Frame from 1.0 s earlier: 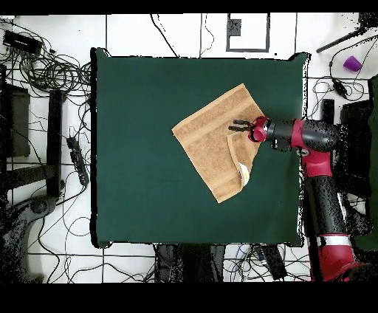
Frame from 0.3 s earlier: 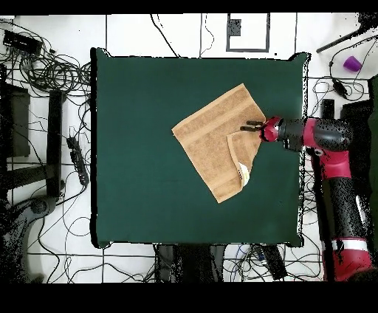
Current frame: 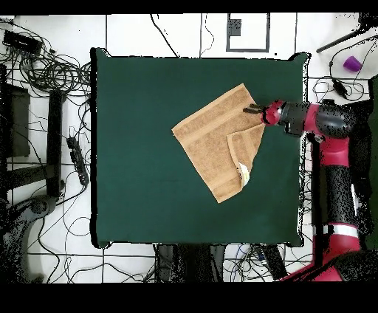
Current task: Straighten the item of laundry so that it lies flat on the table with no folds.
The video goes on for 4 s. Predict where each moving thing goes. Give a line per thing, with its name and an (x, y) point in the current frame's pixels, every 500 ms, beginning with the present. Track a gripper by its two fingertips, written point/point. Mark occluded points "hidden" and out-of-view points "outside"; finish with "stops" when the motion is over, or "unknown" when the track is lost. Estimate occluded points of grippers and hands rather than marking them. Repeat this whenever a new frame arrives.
gripper: (247, 110)/(252, 106) (232, 87)/(237, 86) (237, 102)/(241, 100) (273, 118)/(276, 116) (279, 128)/(281, 125) (260, 120)/(263, 117) (235, 110)/(240, 107) (232, 110)/(237, 108) (245, 113)/(249, 111)

